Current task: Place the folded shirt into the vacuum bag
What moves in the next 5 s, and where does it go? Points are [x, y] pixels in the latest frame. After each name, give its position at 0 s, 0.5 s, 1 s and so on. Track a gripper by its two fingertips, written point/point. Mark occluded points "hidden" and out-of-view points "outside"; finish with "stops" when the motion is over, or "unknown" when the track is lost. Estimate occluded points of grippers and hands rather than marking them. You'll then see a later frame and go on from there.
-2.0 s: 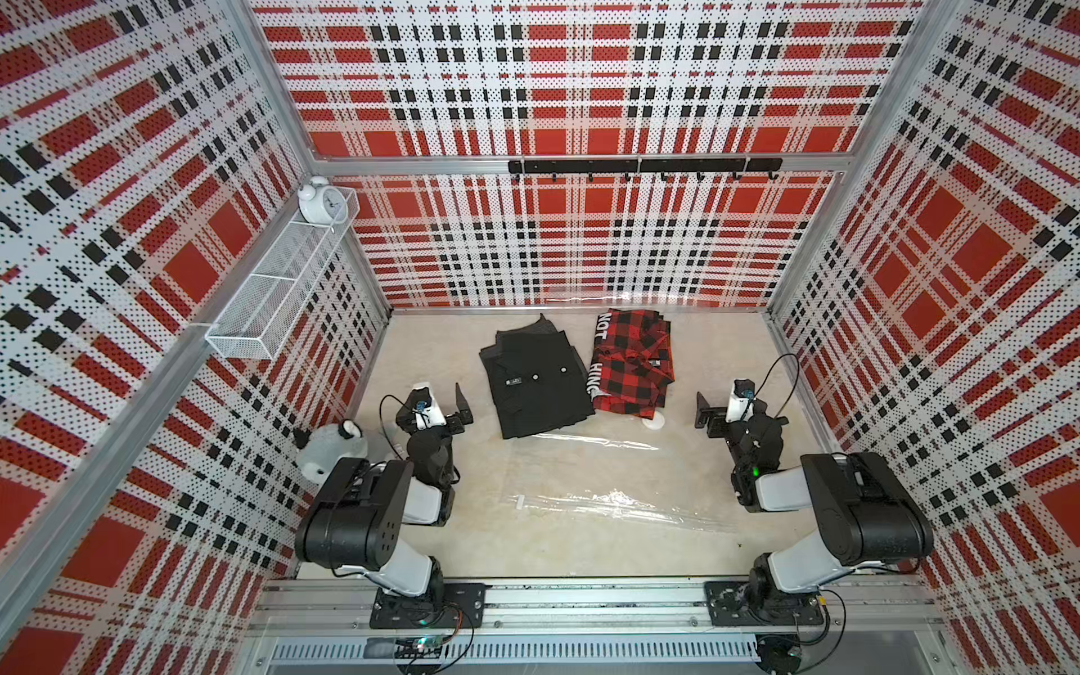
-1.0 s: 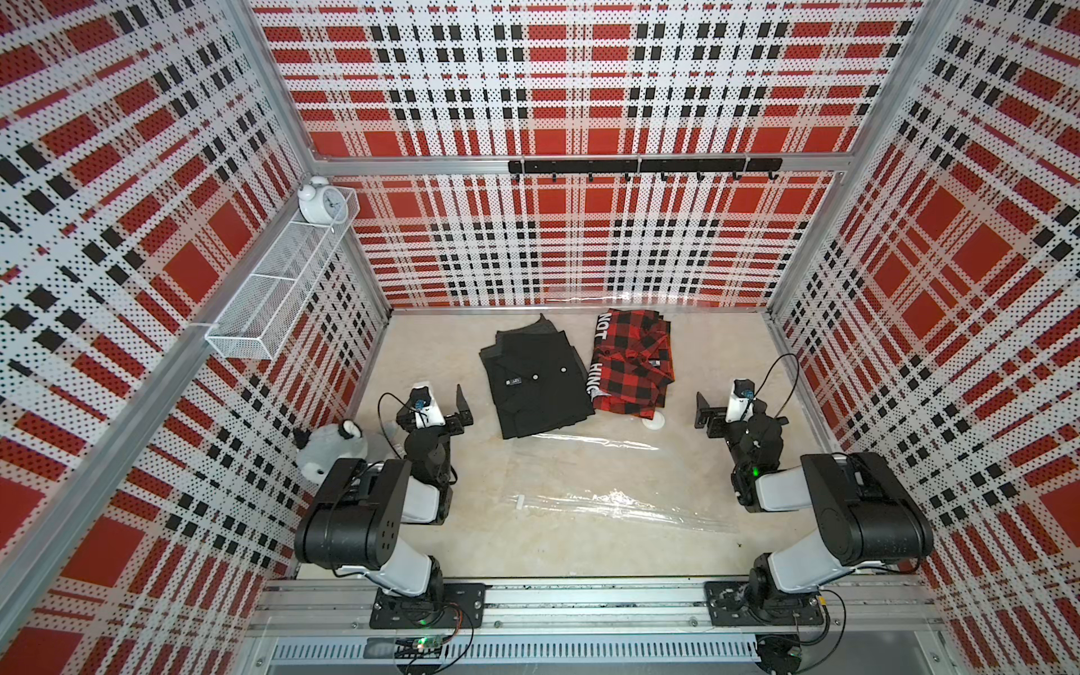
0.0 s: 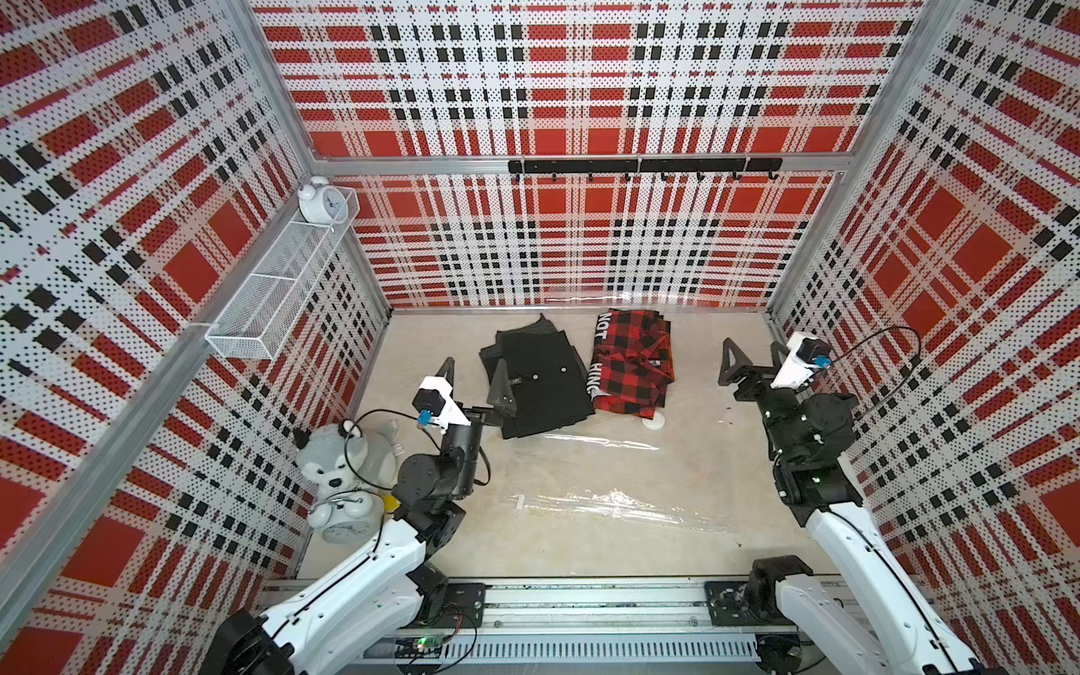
folded black shirt: [537, 380] [537, 380] [537, 380] [532, 381] [506, 389] [478, 393] stops
folded red plaid shirt: [631, 363] [631, 363] [631, 363] [631, 363] [640, 364] [672, 372] [678, 375] [681, 375] [693, 377] stops
clear plastic vacuum bag: [616, 418] [616, 418] [616, 418] [616, 418] [624, 420] [658, 425] [663, 429] [667, 429] [682, 433] [690, 435] [690, 435]
robot's left gripper: [452, 359]/[503, 361] [482, 361]/[520, 353] [555, 346]/[593, 344] [552, 360]/[584, 353] [510, 370]/[541, 358] [485, 372]/[515, 358] [556, 340]/[590, 336] [564, 360]/[596, 358] [591, 366]/[594, 366] [586, 358]/[597, 357] [589, 370]/[623, 368]
robot's right gripper: [726, 341]/[771, 344] [675, 365]/[707, 370] [642, 361]/[673, 367] [605, 361]/[634, 365] [614, 375]/[645, 379] [654, 377]/[687, 386] [663, 368]/[697, 378] [664, 377]/[699, 385] [664, 380]/[699, 388] stops

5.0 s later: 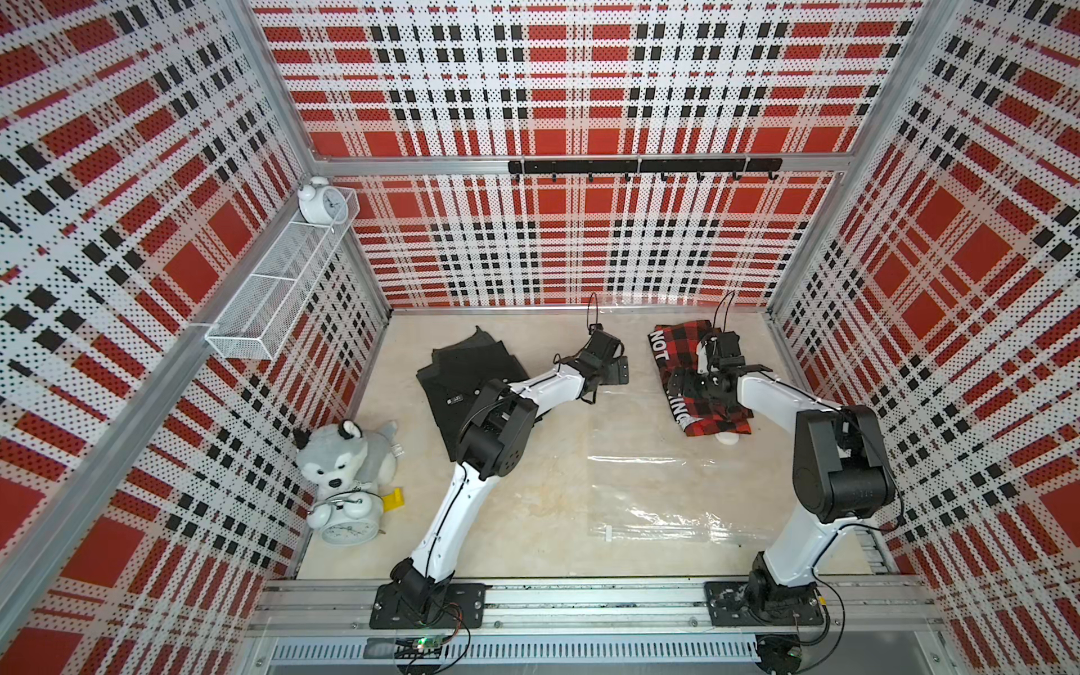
folded red plaid shirt: [700, 378] [710, 380] [699, 380] [688, 380] [698, 377] [716, 381] [727, 385] stops
clear plastic vacuum bag: [690, 435] [700, 437] [693, 438] [686, 439] [657, 440] [620, 444] [583, 434] [551, 428] [524, 424] [510, 417] [497, 410]
robot's left gripper: [589, 370]/[623, 368] [606, 373]/[615, 373] [599, 373]/[600, 373] [591, 367]/[592, 366] [557, 368]/[558, 368] [526, 366]/[527, 366] [487, 357]/[488, 357] [437, 372]/[438, 371] [409, 388]/[410, 387] [402, 400]/[405, 397] [432, 405]/[470, 383]
robot's right gripper: [669, 384]/[706, 392] [669, 387]/[706, 395] [672, 384]/[710, 389] [644, 379]/[680, 372] [669, 375]/[705, 371] [687, 381]/[725, 381] [688, 376]/[729, 382] [650, 419]/[686, 422] [620, 474]/[651, 470] [601, 470]/[634, 469] [594, 395]/[623, 401]

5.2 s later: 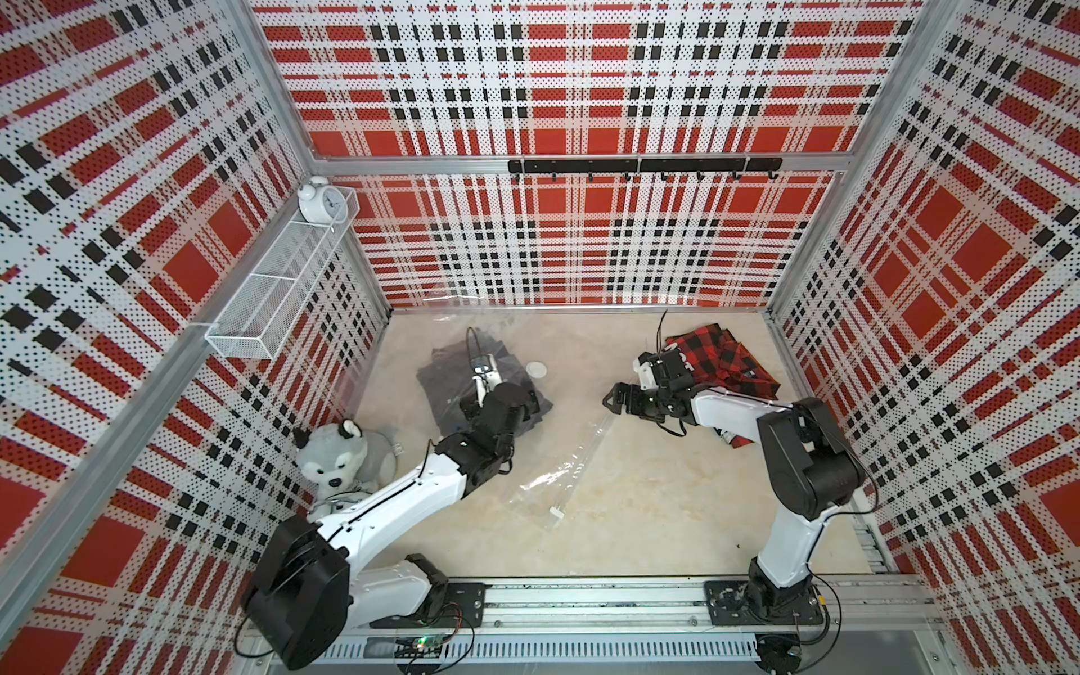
robot's left gripper: [479, 392]/[522, 380] [551, 417]/[593, 427] [568, 433]/[607, 450] [575, 437]/[601, 450] [578, 437]/[594, 445] [573, 432]/[598, 446] [578, 436]/[590, 443] [578, 423]/[589, 427] [567, 424]/[593, 433] [580, 437]/[598, 447] [581, 436]/[587, 439]
robot's right gripper: [604, 401]/[634, 408] [641, 421]/[671, 430] [641, 439]/[670, 449] [641, 441]/[668, 451] [640, 440]/[667, 451] [639, 439]/[665, 450] [639, 440]/[664, 451] [632, 436]/[654, 448] [614, 434]/[630, 443] stops

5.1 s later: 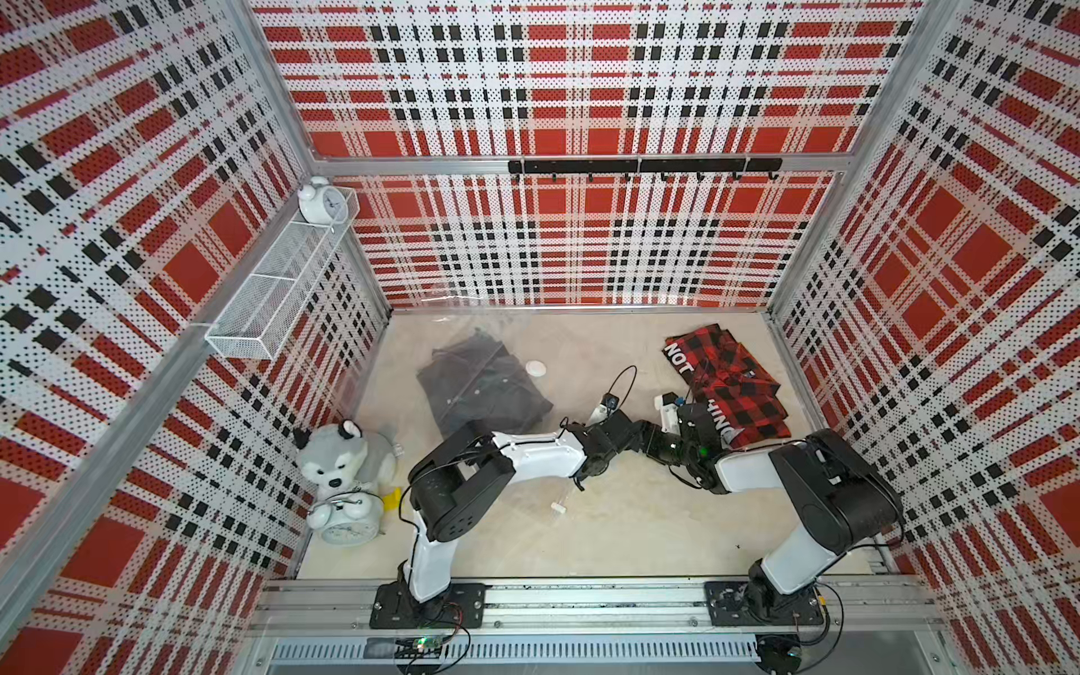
robot's left gripper: [581, 434]/[587, 437] [574, 423]/[578, 424] [575, 426]/[578, 426] [558, 416]/[561, 416] [545, 409]/[549, 409] [551, 408]/[575, 410] [570, 416]/[604, 426] [573, 432]/[600, 444] [575, 429]/[588, 434] [574, 425]/[582, 427] [573, 422]/[580, 423]
robot's right gripper: [618, 432]/[635, 441] [597, 429]/[611, 437] [582, 418]/[594, 427] [601, 412]/[605, 414] [619, 420]/[624, 422] [610, 415]/[615, 417] [615, 416]/[626, 420] [626, 421]/[641, 428] [615, 422]/[630, 430] [601, 420]/[615, 427] [593, 416]/[606, 422]

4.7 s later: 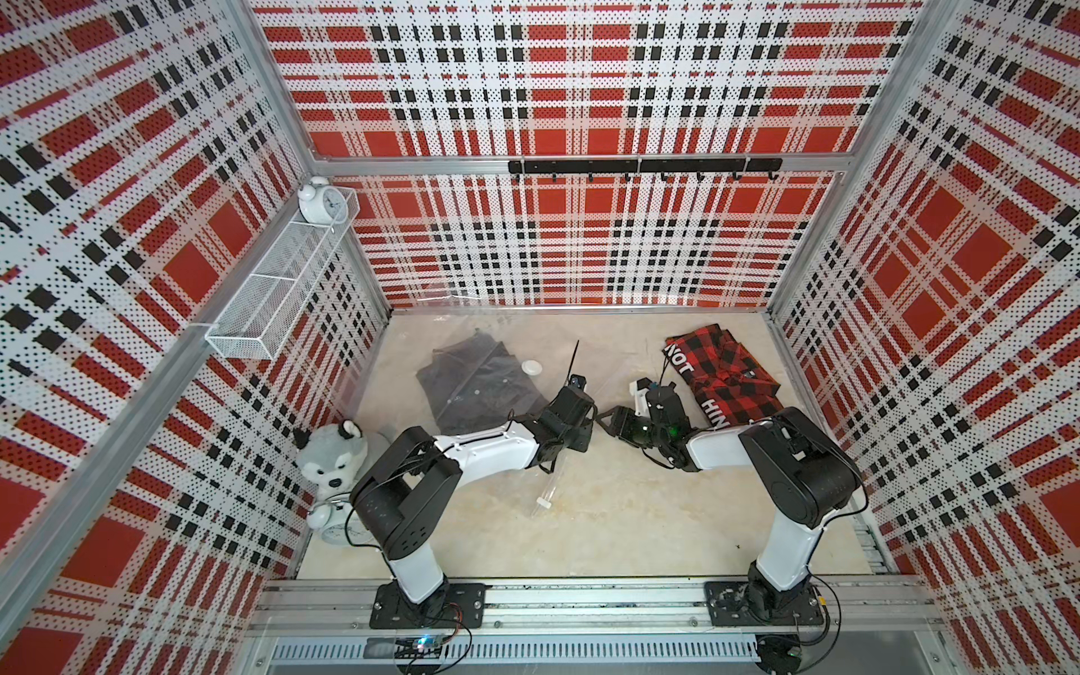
clear plastic vacuum bag: [484, 402] [484, 402] [484, 402] [483, 400] [485, 402] [486, 403] [486, 403] [485, 400] [486, 400] [494, 393] [499, 385]
robot's left gripper: [573, 424]/[581, 426] [573, 421]/[580, 422] [570, 418]/[577, 420] [564, 413]/[571, 414] [552, 416]/[576, 419] [556, 418]/[596, 429] [544, 413]/[578, 421] [529, 405]/[567, 410] [553, 400]/[573, 403] [557, 370]/[559, 370] [550, 344]/[552, 345]
robot's right gripper: [596, 419]/[609, 426] [590, 413]/[603, 419] [587, 412]/[600, 419] [590, 409]/[610, 418] [589, 407]/[591, 408] [587, 396]/[589, 397] [588, 397]/[590, 398] [589, 397]/[592, 398] [593, 398]/[595, 399] [608, 377]/[611, 378] [623, 374]/[628, 376]

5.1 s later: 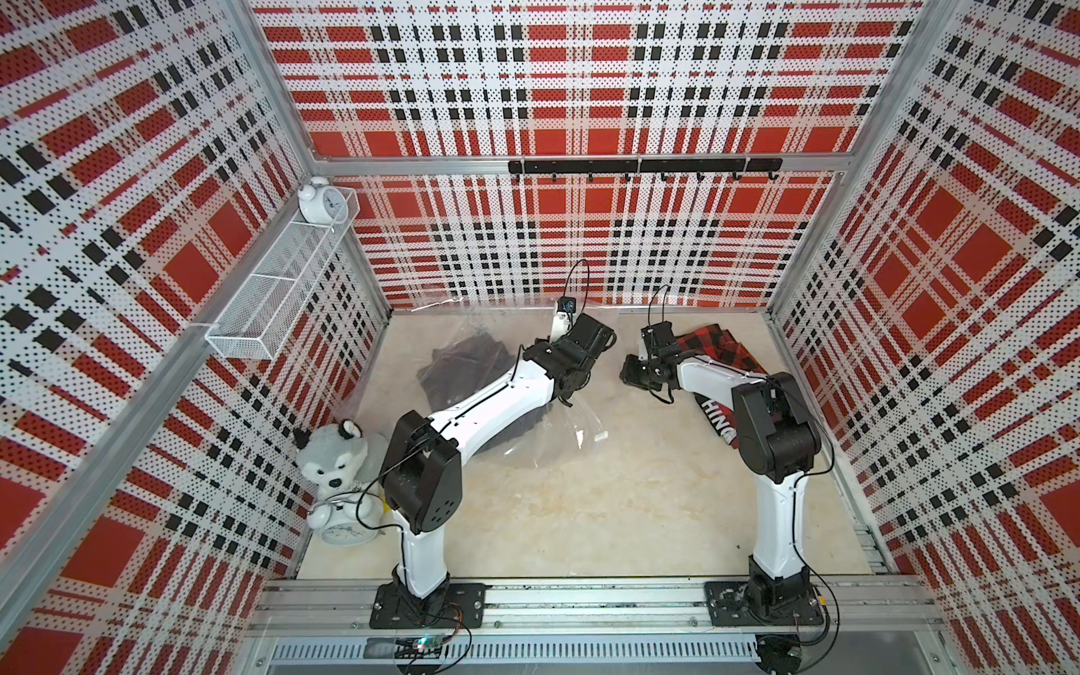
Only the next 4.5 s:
robot's left gripper: [547, 344]/[549, 345] [559, 359]/[560, 359] [569, 366]/[570, 366] [554, 353]/[556, 353] [558, 356]/[559, 357] [567, 361]/[568, 361] [586, 365]/[587, 365] [608, 367]/[609, 367] stops
robot's right gripper: [622, 374]/[629, 376] [616, 388]/[645, 396] [583, 422]/[606, 429] [615, 444]/[625, 446] [614, 409]/[641, 411] [603, 342]/[630, 345] [633, 356]/[662, 360] [663, 352]/[691, 349] stops

